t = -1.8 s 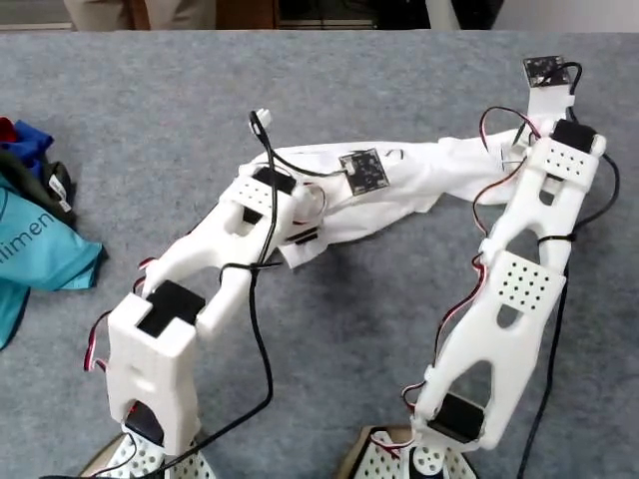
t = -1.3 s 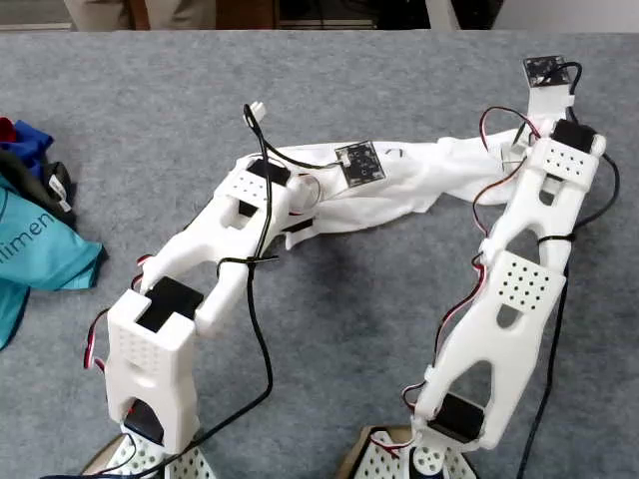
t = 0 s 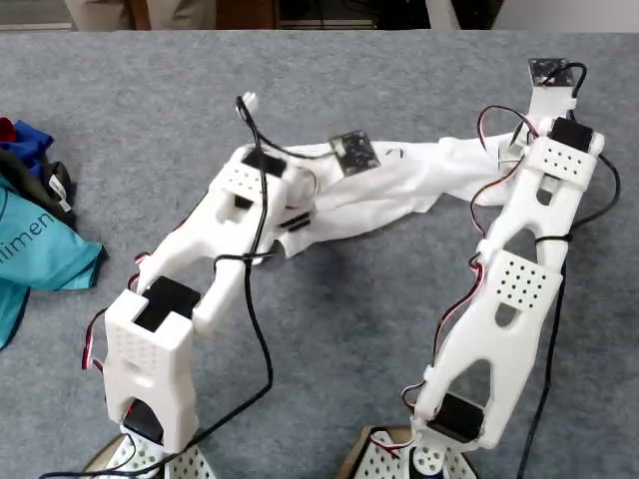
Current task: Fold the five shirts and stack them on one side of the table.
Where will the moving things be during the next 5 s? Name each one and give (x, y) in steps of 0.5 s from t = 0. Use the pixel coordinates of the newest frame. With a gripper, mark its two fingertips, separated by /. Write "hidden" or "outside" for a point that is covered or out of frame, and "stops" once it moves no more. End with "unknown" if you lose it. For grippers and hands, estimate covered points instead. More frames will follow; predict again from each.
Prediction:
left gripper: (272, 194)/(279, 214) (258, 177)/(275, 195) (244, 161)/(271, 176) (241, 160)/(273, 169) (239, 166)/(273, 161) (246, 173)/(274, 148) (253, 173)/(278, 145) (256, 172)/(276, 144) (261, 166)/(275, 148) (264, 160)/(270, 153) (263, 158)/(269, 151)

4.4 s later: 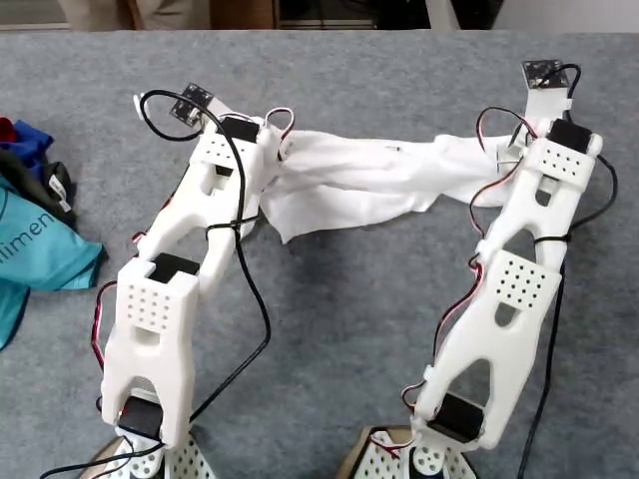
white t-shirt: (359, 183) (359, 183) (355, 177) (358, 171) (370, 169) (358, 199) (331, 251) (326, 274) stops
left gripper: (265, 161)/(271, 154) (263, 159)/(269, 152) (248, 130)/(254, 123) (182, 111)/(191, 104) (90, 112)/(102, 105) (87, 136)/(98, 130) (143, 176)/(153, 171) (177, 200)/(185, 195) (184, 202)/(191, 198) stops
right gripper: (511, 175)/(519, 176) (511, 175)/(519, 176) (507, 160)/(516, 161) (534, 106)/(546, 107) (582, 32)/(599, 34) (551, 43)/(567, 43) (466, 112)/(478, 109) (432, 188)/(442, 184) (443, 199)/(466, 189) (437, 197)/(466, 187) (424, 197)/(457, 188)

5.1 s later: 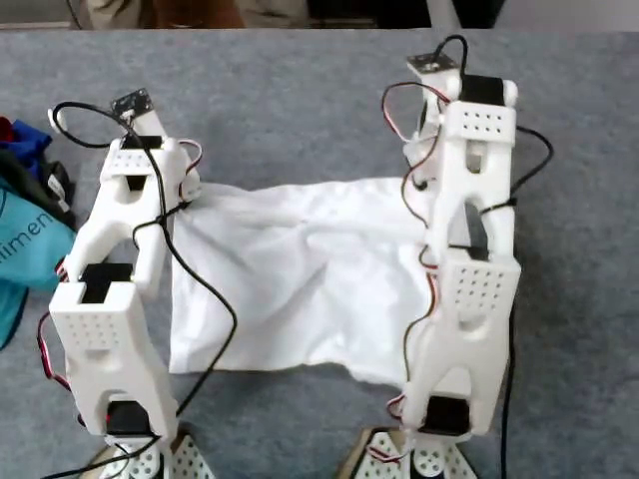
right gripper: (421, 197)/(455, 188) (425, 207)/(451, 189) (426, 215)/(448, 197) (427, 215)/(448, 197) (427, 216)/(449, 198) (430, 219)/(452, 201) (433, 222)/(451, 207) (437, 225)/(450, 213) (441, 228)/(449, 220) (442, 228)/(450, 221) (463, 226)/(471, 219)

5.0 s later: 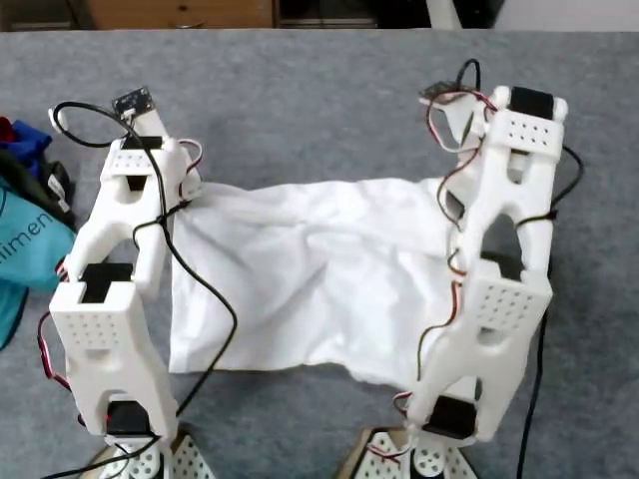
white t-shirt: (329, 276) (329, 276) (329, 276) (329, 276) (329, 276) (329, 276) (329, 276) (331, 273) (332, 267) (354, 232) (391, 170)
left gripper: (184, 202)/(192, 198) (184, 202)/(192, 198) (184, 202)/(192, 198) (184, 202)/(192, 198) (184, 202)/(192, 198) (184, 202)/(192, 198) (184, 202)/(192, 198) (185, 200)/(193, 196) (188, 199)/(196, 195) (168, 121)/(179, 115) (6, 86)/(24, 74)
right gripper: (463, 226)/(471, 219) (452, 231)/(464, 220) (450, 232)/(467, 216) (447, 236)/(466, 216) (442, 242)/(460, 224) (438, 247)/(454, 231) (438, 246)/(449, 236) (450, 220)/(458, 213) (468, 179)/(477, 172) (532, 72)/(546, 69) (637, 85)/(637, 88)

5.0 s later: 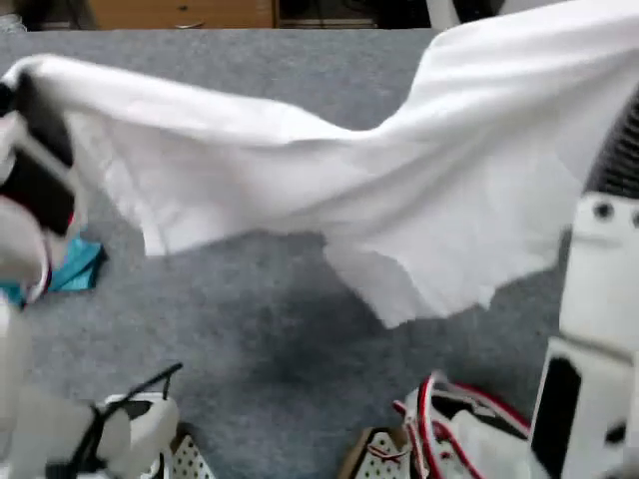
white t-shirt: (391, 170) (397, 259) (339, 293) (256, 318) (266, 323) (270, 323) (274, 324) (280, 328) stops
left gripper: (6, 86)/(24, 74) (12, 226)/(29, 213) (42, 239)/(58, 230) (87, 212)/(101, 208) (127, 268)/(138, 265) (129, 289)/(139, 287) (130, 310)/(141, 309) (132, 319)/(142, 321) (132, 324)/(142, 327) (132, 325)/(142, 328) (134, 334)/(144, 336)
right gripper: (637, 85)/(637, 88) (637, 220)/(637, 228) (609, 119)/(629, 123) (487, 87)/(532, 75) (365, 225)/(401, 198) (353, 249)/(380, 227) (342, 274)/(360, 256) (376, 326)/(392, 308) (363, 279)/(384, 258) (293, 230)/(314, 211) (251, 228)/(268, 211)

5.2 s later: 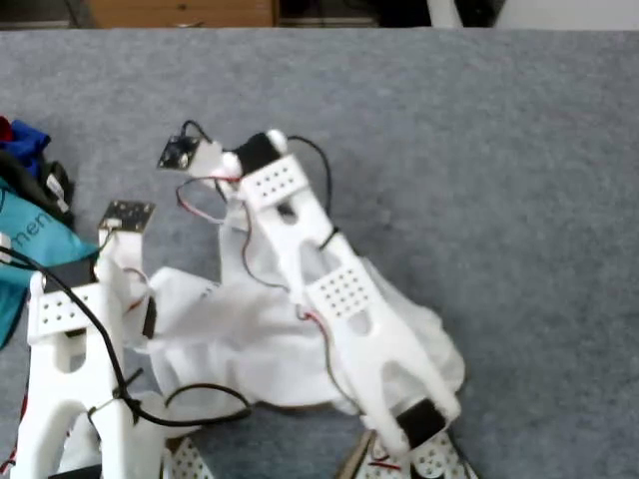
white t-shirt: (284, 329) (286, 329) (288, 329) (288, 329) (288, 329) (288, 329) (288, 329) (288, 329) (287, 317) (286, 296) (285, 276)
left gripper: (135, 336)/(145, 338) (136, 336)/(146, 338) (136, 335)/(146, 337) (136, 335)/(146, 337) (137, 338)/(147, 340) (138, 340)/(148, 342) (138, 340)/(148, 342) (138, 340)/(148, 342) (130, 322)/(140, 323) (116, 291)/(127, 291) (102, 261)/(113, 258)
right gripper: (244, 232)/(258, 217) (284, 230)/(294, 221) (327, 223)/(337, 215) (323, 220)/(342, 205) (313, 221)/(334, 204) (302, 222)/(324, 205) (300, 224)/(317, 211) (298, 227)/(309, 218) (302, 196)/(312, 190) (310, 144)/(321, 139) (318, 93)/(331, 88)

